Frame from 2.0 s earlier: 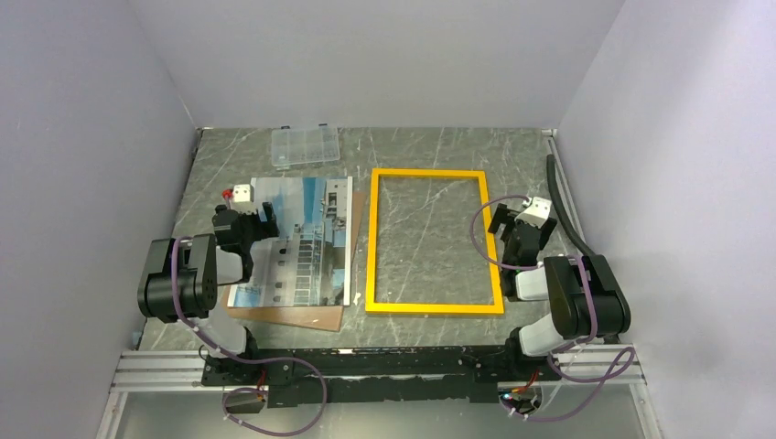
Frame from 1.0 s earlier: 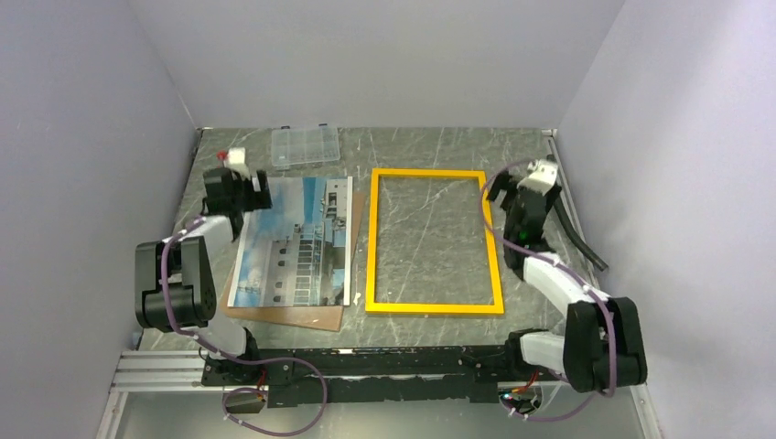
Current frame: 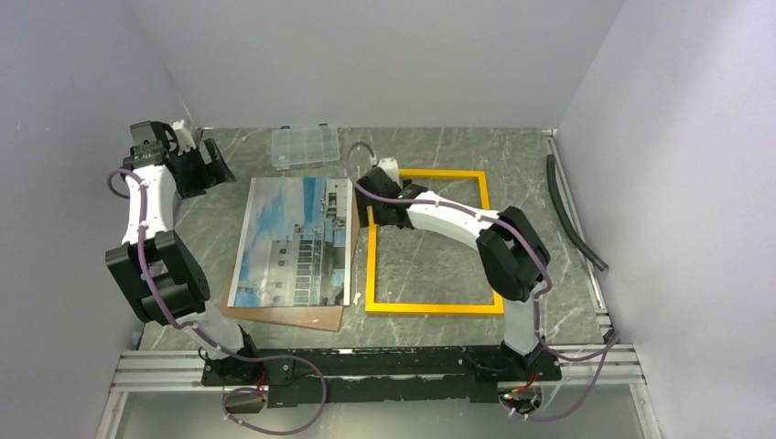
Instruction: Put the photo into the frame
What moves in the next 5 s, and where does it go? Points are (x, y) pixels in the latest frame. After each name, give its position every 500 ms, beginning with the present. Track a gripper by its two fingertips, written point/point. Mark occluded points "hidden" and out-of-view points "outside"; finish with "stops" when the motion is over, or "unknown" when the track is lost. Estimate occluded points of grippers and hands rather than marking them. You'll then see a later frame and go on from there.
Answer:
yellow wooden picture frame: (432, 239) (432, 239) (431, 238) (425, 232) (401, 204) (378, 193) (373, 190) (383, 190) (396, 188) (403, 188) (417, 188)
robot's left gripper: (207, 191)/(235, 178) (207, 198)/(236, 186) (213, 204)/(242, 194) (264, 220)/(292, 219) (293, 217)/(319, 216) (299, 196)/(324, 193) (320, 181)/(345, 182) (341, 178)/(368, 182) (364, 177)/(390, 185) (360, 173)/(387, 183) (383, 172)/(409, 185)
robot's right gripper: (370, 217)/(402, 213) (358, 231)/(387, 226) (363, 235)/(382, 232) (367, 226)/(375, 226) (354, 175)/(361, 178) (342, 155)/(347, 160) (349, 151)/(353, 156) (363, 131)/(377, 148) (384, 145)/(404, 158) (402, 141)/(424, 151) (401, 145)/(424, 156)

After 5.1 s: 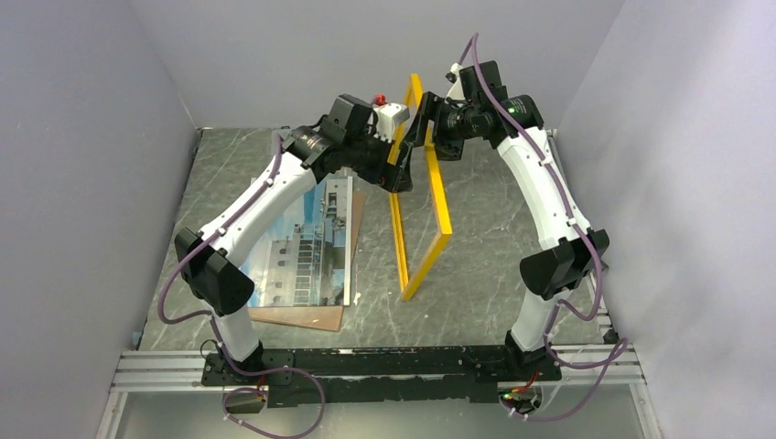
yellow wooden picture frame: (420, 188) (431, 192) (430, 206) (422, 216) (418, 221) (417, 225) (419, 229) (427, 233) stops
robot's left gripper: (384, 173)/(411, 186) (339, 184)/(367, 194) (325, 193)/(352, 204) (322, 197)/(349, 210) (318, 215)/(344, 228) (319, 215)/(344, 228) (320, 215)/(344, 228) (320, 214)/(344, 228) (292, 194)/(319, 202) (202, 204)/(233, 201) (207, 229)/(237, 227)
robot's right gripper: (402, 146)/(425, 156) (431, 156)/(445, 161) (464, 192)/(472, 193) (468, 212)/(477, 212) (472, 220)/(481, 219) (477, 230)/(484, 230) (477, 240)/(485, 240) (480, 238)/(501, 238) (467, 226)/(490, 227) (359, 238)/(387, 232) (359, 246)/(382, 241)

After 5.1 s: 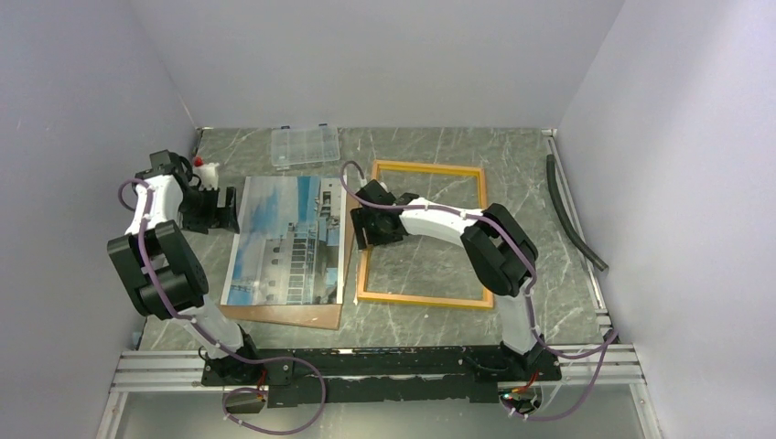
photo of building and sky: (289, 239) (289, 239) (289, 239) (289, 239) (291, 238) (291, 238) (288, 236) (281, 233) (277, 236) (271, 237) (272, 240)
clear acrylic sheet: (289, 239) (289, 239) (289, 239) (289, 239) (291, 238) (291, 238) (288, 236) (283, 233) (283, 237) (292, 235) (330, 219)
robot's left gripper: (209, 232)/(238, 231) (203, 232)/(232, 230) (194, 234)/(221, 232) (204, 233)/(230, 232) (221, 227)/(241, 228) (225, 227)/(241, 228) (227, 227)/(242, 228) (228, 227)/(242, 228) (213, 235)/(229, 235) (215, 235)/(230, 236) (224, 233)/(239, 235)
robot's right gripper: (362, 247)/(385, 242) (363, 247)/(389, 240) (322, 215)/(350, 213) (333, 225)/(360, 226) (330, 219)/(357, 224) (328, 214)/(352, 224) (321, 204)/(343, 215) (299, 199)/(315, 209) (311, 207)/(320, 214) (326, 208)/(327, 209) (367, 176)/(367, 176)

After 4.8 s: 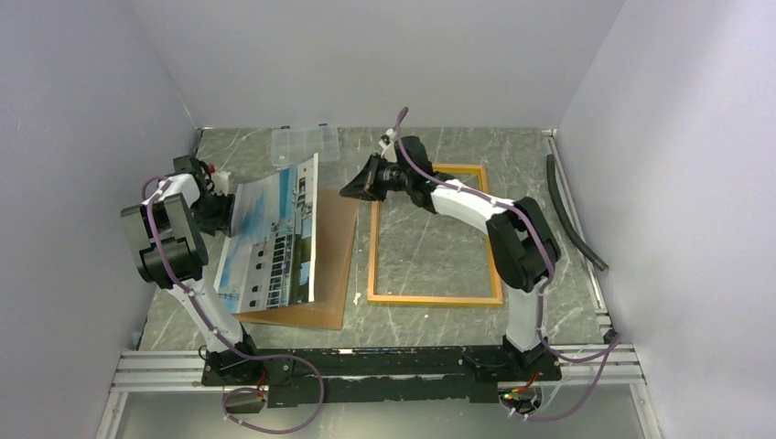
clear acrylic sheet: (303, 230) (360, 210) (388, 203) (375, 200) (365, 198) (368, 196) (367, 202) (360, 222) (360, 234) (359, 242) (354, 249)
robot's left gripper: (216, 235)/(232, 236) (225, 233)/(240, 234) (237, 201)/(264, 204) (291, 177)/(305, 183) (306, 188)/(307, 194) (308, 185)/(308, 186) (309, 192)/(309, 192) (313, 200)/(313, 200) (314, 217)/(314, 217) (310, 223)/(310, 223) (306, 227)/(306, 227)
robot's right gripper: (342, 192)/(342, 192) (416, 156)/(417, 157) (443, 151)/(443, 151) (419, 168)/(419, 168) (414, 161)/(414, 161) (418, 158)/(418, 158) (417, 167)/(420, 171) (414, 198)/(421, 211) (410, 213)/(417, 232) (406, 228)/(415, 246) (392, 249)/(407, 262)

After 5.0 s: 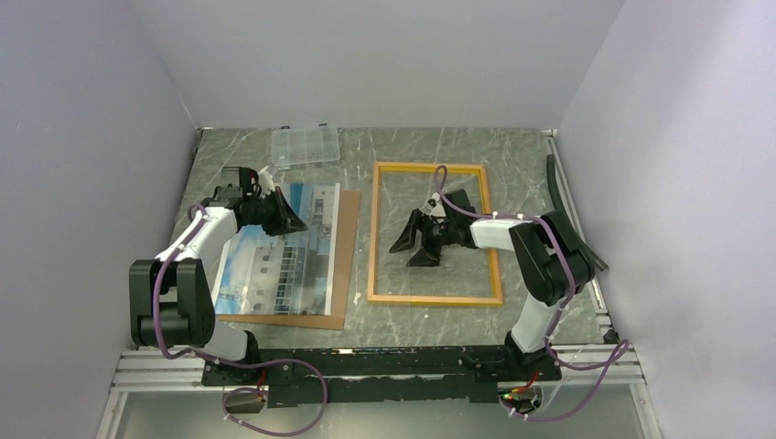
yellow wooden picture frame: (434, 233) (434, 233) (434, 233) (434, 233) (434, 233) (434, 233) (430, 234) (418, 240) stops
clear acrylic sheet: (354, 250) (353, 253) (361, 245) (385, 230) (424, 214) (436, 214) (433, 217) (424, 223) (418, 217) (407, 218) (412, 228)
robot's left gripper: (307, 227)/(307, 227) (307, 234)/(307, 234) (304, 240)/(311, 236) (311, 233)/(325, 228) (348, 215)/(363, 216) (367, 223)/(378, 227) (368, 224)/(377, 229) (354, 227)/(364, 233) (330, 203)/(352, 206) (300, 195)/(323, 193) (312, 209)/(334, 208)
robot's right gripper: (391, 251)/(407, 264) (390, 261)/(401, 274) (395, 241)/(395, 242) (426, 223)/(426, 223) (472, 197)/(472, 197) (475, 212)/(475, 212) (469, 218)/(470, 218) (462, 227)/(462, 227) (451, 198)/(451, 198) (431, 212)/(431, 212) (439, 223)/(439, 223)

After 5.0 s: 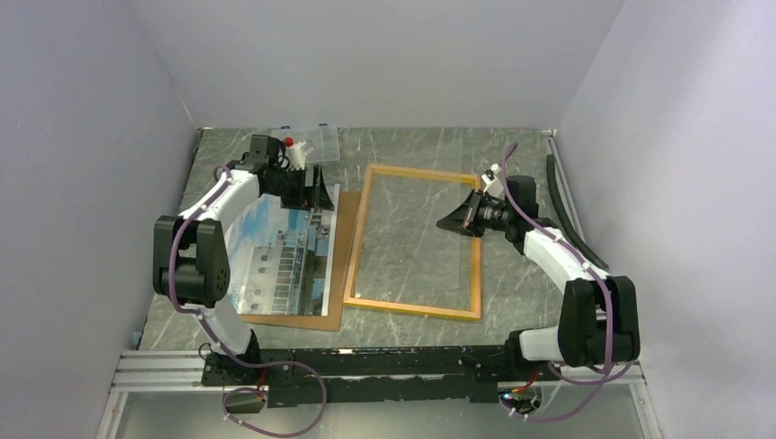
robot's left gripper: (312, 209)/(334, 208) (321, 212)/(343, 214) (324, 218)/(346, 221) (323, 220)/(345, 223) (327, 223)/(346, 226) (335, 229)/(350, 232) (347, 247)/(352, 248) (353, 248)/(355, 248) stops
robot's right gripper: (439, 223)/(439, 223) (447, 231)/(447, 231) (448, 241)/(449, 242) (453, 239)/(453, 239) (452, 236)/(452, 236) (453, 233)/(453, 234) (452, 237)/(452, 237) (450, 232)/(450, 233) (438, 216)/(438, 216) (440, 221)/(442, 223) (440, 232)/(452, 241)

